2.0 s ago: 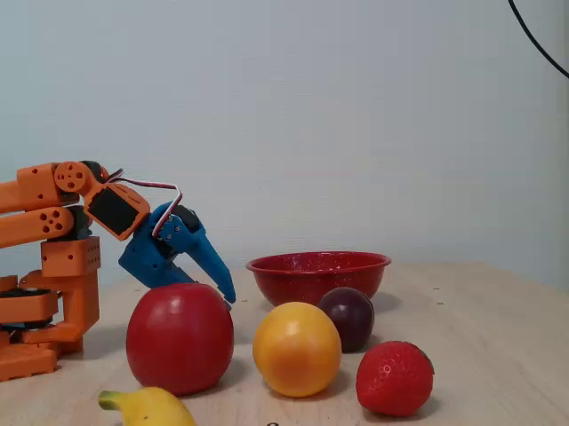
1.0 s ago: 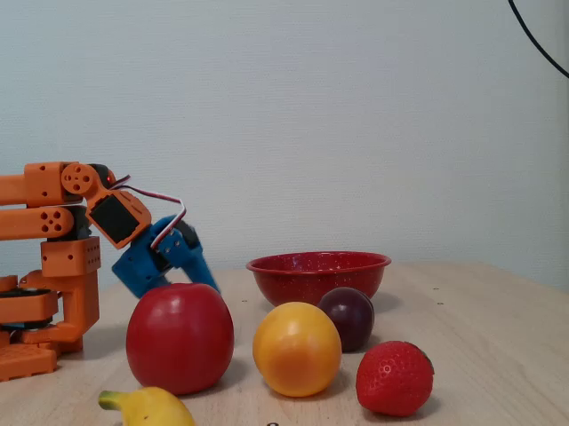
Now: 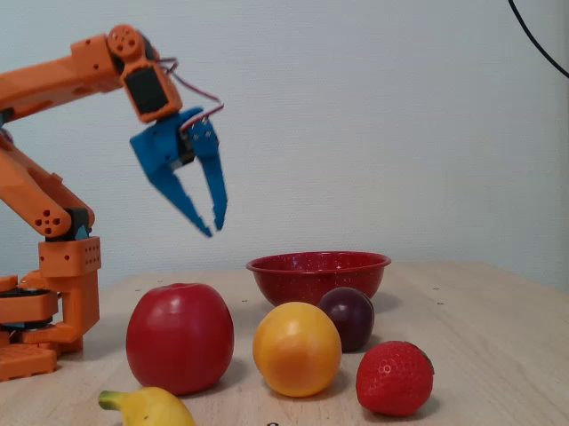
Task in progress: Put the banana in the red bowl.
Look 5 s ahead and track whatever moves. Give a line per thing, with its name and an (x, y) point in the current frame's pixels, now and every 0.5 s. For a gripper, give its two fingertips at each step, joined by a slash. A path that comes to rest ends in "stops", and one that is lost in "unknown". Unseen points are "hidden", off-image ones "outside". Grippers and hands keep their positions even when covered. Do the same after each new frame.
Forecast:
blue robot gripper: (211, 236)/(219, 230) (204, 199)/(215, 193) (188, 217)/(201, 210) (162, 256)/(209, 249) (121, 327)/(250, 320) (80, 398)/(290, 391) (69, 424)/(316, 424) (84, 424)/(330, 424) (99, 424)/(330, 424) (99, 424)/(284, 424) (98, 424)/(239, 424)

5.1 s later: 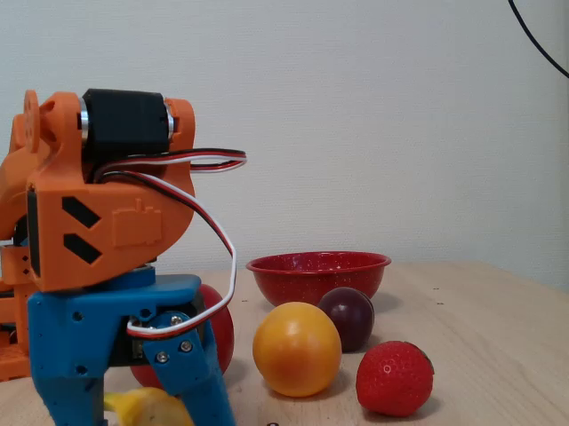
yellow banana: (153, 415) (141, 412) (112, 355) (140, 230) (245, 175) (276, 199) (308, 223) (319, 235) (330, 246) (333, 252) (335, 252)
blue robot gripper: (98, 424)/(229, 424) (91, 424)/(210, 424) (86, 373)/(192, 375) (142, 257)/(225, 254) (243, 208)/(298, 194) (276, 226)/(316, 210) (309, 244)/(334, 226) (311, 226)/(329, 213) (314, 208)/(324, 200) (298, 202)/(305, 195) (257, 245)/(264, 236)

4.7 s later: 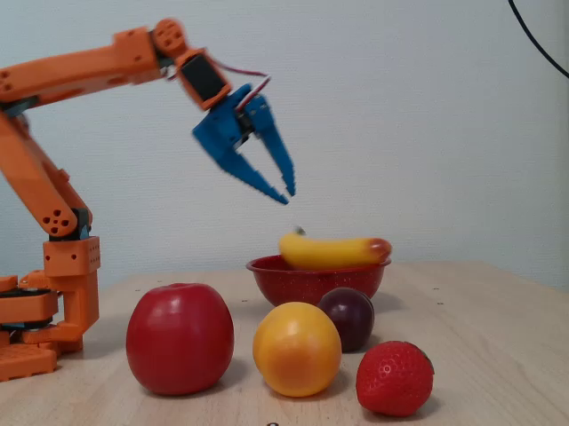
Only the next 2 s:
blue robot gripper: (286, 203)/(293, 195) (238, 272)/(244, 264) (254, 285)/(258, 275) (243, 296)/(247, 287) (231, 307)/(236, 298)

